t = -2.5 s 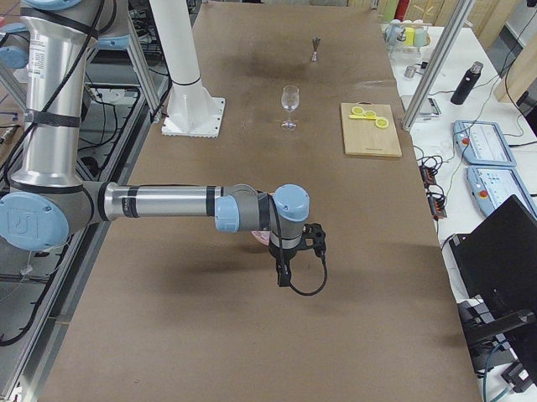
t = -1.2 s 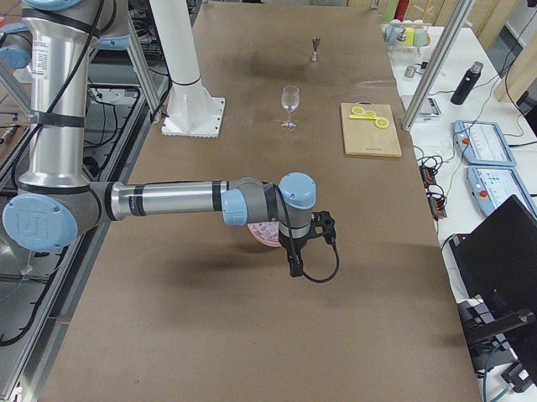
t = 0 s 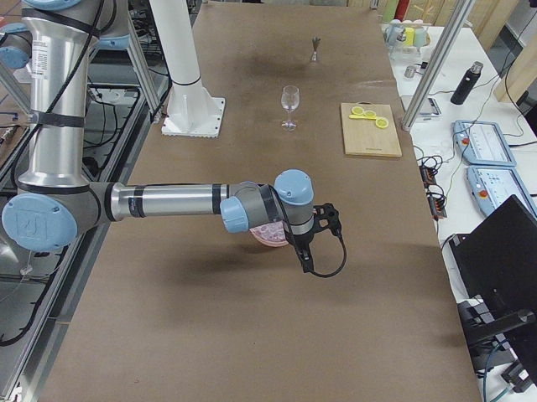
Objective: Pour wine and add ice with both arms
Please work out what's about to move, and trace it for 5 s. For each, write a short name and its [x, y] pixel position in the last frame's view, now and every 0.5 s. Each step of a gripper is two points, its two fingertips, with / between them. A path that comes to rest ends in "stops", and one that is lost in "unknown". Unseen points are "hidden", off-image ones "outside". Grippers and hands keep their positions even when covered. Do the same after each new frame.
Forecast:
robot's left gripper: outside outside outside/[318, 5] [316, 4]/[309, 11] [316, 14]/[310, 23] [309, 27]/[303, 36] [305, 35]/[299, 44] [308, 43]/[303, 53] [310, 50]/[306, 59] stops

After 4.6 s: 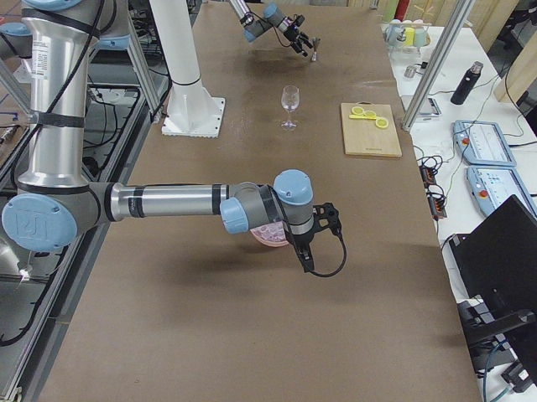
steel jigger measuring cup: [315, 49] [315, 49] [315, 49] [315, 49] [315, 49] [316, 49] [317, 48] [318, 47] [316, 51] [309, 59] [304, 62]
robot's left gripper: [310, 51]/[306, 58] [312, 51]/[308, 58] [315, 49]/[311, 57] [316, 48]/[313, 55] [318, 50]/[314, 57] [318, 52]/[317, 56] [318, 53]/[317, 55] [320, 52]/[319, 54] [324, 54]/[323, 56] [316, 67]/[314, 68] [302, 75]/[299, 76]

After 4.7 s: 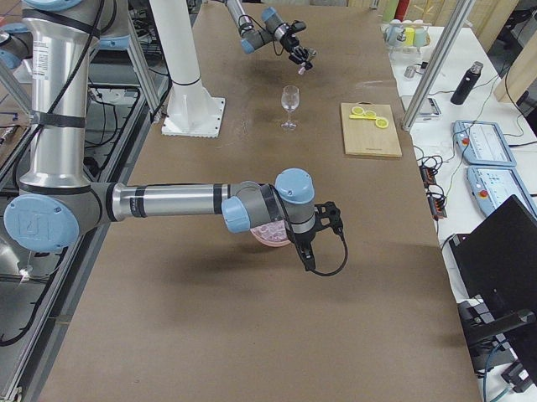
steel jigger measuring cup: [307, 62] [302, 63] [296, 64] [291, 64] [292, 66] stops
robot's left gripper: [310, 71]/[308, 72] [298, 77]/[295, 78] [294, 80]/[290, 82] [292, 76]/[288, 78] [292, 78]/[288, 80] [294, 80]/[290, 82] [295, 80]/[291, 82] [293, 79]/[290, 82] [293, 77]/[289, 79] stops

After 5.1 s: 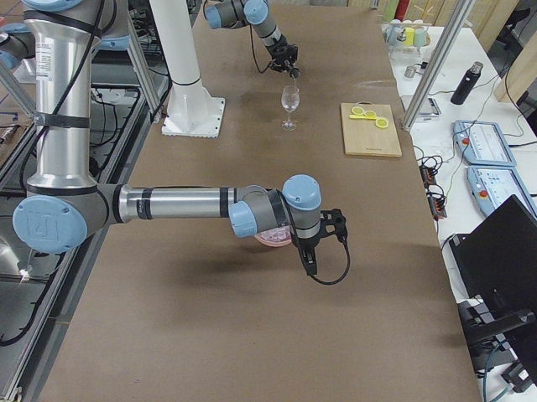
steel jigger measuring cup: [293, 69] [293, 69] [293, 69] [292, 66] [292, 64] [295, 60] [300, 56] [308, 51] [313, 47] [309, 47] [309, 44]
robot's left gripper: [293, 73]/[289, 76] [292, 71]/[289, 74] [293, 72]/[290, 75] [294, 72]/[290, 75] [293, 68]/[289, 71] [294, 67]/[291, 70] [302, 64]/[298, 67] [309, 61]/[306, 64] [314, 54]/[311, 57] [310, 55]/[308, 56] [308, 55]/[307, 56]
robot's right gripper: [305, 245]/[311, 271] [304, 246]/[310, 272] [304, 246]/[310, 272] [304, 246]/[310, 272] [304, 246]/[310, 272] [304, 245]/[311, 272] [305, 246]/[311, 272] [305, 245]/[311, 272] [307, 235]/[312, 261] [306, 208]/[309, 233] [303, 198]/[305, 222]

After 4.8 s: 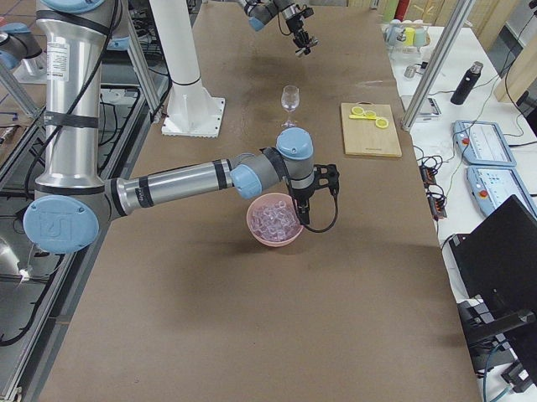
steel jigger measuring cup: [306, 47] [314, 38] [319, 33] [321, 37] [323, 41] [323, 44] [321, 47] [320, 49] stops
robot's left gripper: [308, 56]/[307, 57] [314, 47]/[313, 48] [325, 39]/[324, 40] [329, 42]/[328, 44] [329, 47]/[328, 49] [326, 51]/[325, 53] [324, 54]/[323, 56] [322, 57]/[320, 59] stops

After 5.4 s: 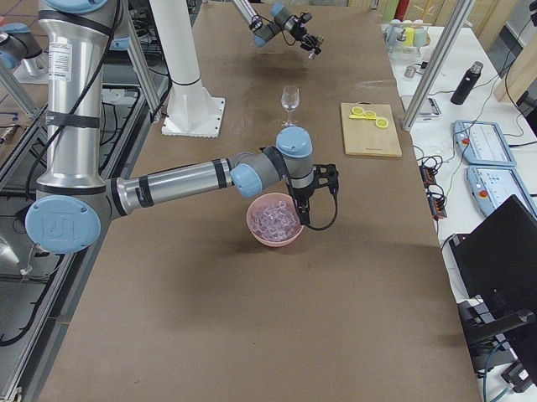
robot's left gripper: [319, 55]/[317, 57] [319, 55]/[317, 56] [317, 55]/[316, 57] [316, 57]/[315, 59] [316, 57]/[314, 60] [317, 56]/[313, 60] [317, 53]/[309, 60] [316, 52]/[308, 60] [315, 49]/[306, 57] [318, 43]/[309, 49] [323, 39]/[315, 44]

